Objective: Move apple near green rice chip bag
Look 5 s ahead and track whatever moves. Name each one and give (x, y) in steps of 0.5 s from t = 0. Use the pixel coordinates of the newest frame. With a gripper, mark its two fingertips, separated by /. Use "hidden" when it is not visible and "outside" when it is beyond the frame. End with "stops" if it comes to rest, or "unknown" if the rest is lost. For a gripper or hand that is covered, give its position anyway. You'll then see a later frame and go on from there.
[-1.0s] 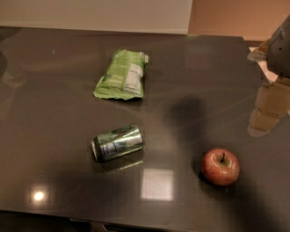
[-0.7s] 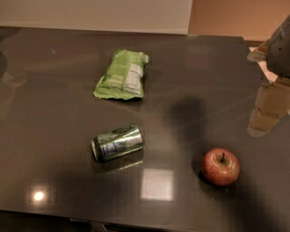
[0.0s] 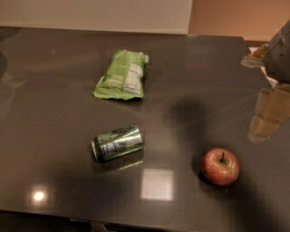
red apple: (220, 167) (220, 167) (220, 167) (220, 167) (220, 167) (220, 166) (219, 165) (218, 146) (217, 127) (209, 97) (194, 83)
robot gripper: (242, 63)/(253, 139) (231, 77)/(256, 153) (221, 93)/(257, 170) (214, 107)/(253, 187) (210, 116)/(250, 195) (209, 127)/(244, 195) (208, 146)/(228, 184) (210, 128)/(224, 163) (211, 111)/(220, 142) (206, 85)/(208, 109) (194, 72)/(192, 94)

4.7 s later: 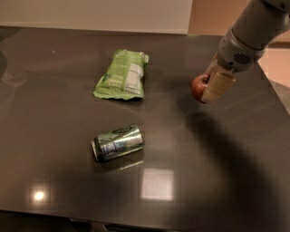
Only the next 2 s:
red apple: (205, 89) (189, 80) (172, 78) (159, 80) (154, 84)
robot gripper: (203, 77)/(204, 100) (189, 70)/(186, 91) (174, 69)/(169, 88) (161, 71)/(156, 90) (156, 74)/(151, 94)

